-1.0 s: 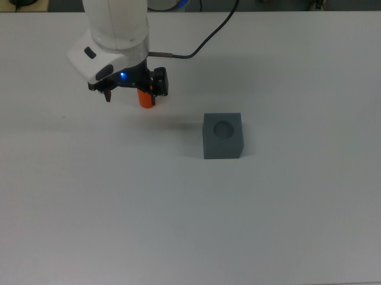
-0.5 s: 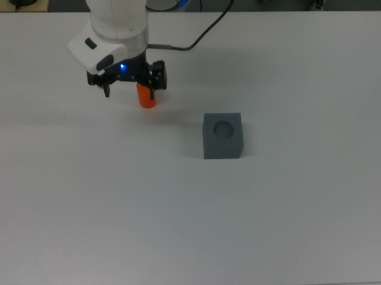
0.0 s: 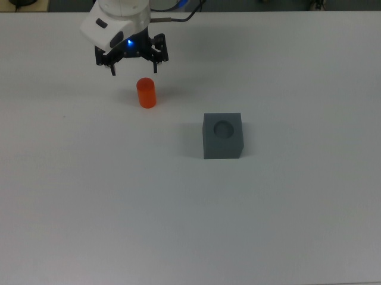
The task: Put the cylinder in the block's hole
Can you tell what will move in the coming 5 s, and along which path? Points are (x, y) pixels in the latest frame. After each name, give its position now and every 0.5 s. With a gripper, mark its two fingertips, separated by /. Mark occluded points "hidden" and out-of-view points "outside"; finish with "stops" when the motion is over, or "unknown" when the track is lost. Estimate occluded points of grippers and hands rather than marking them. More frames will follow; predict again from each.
orange cylinder: (146, 93) (146, 93) (146, 93) (144, 95) (157, 100) (194, 109) (218, 119) (231, 119) (228, 121) (225, 124) (225, 125)
gripper: (116, 73)/(154, 70) (118, 75)/(154, 72) (125, 87)/(158, 82) (135, 89)/(153, 86) (145, 94)/(165, 91) (182, 97)/(204, 96) (209, 111)/(230, 110) (222, 111)/(242, 109) (220, 112)/(240, 110) (214, 115)/(235, 114) (196, 110)/(236, 110)

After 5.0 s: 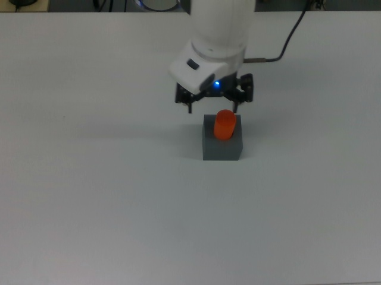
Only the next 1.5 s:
gripper: (193, 109)/(233, 109) (130, 94)/(173, 94) (114, 93)/(157, 95) (107, 92)/(150, 95)

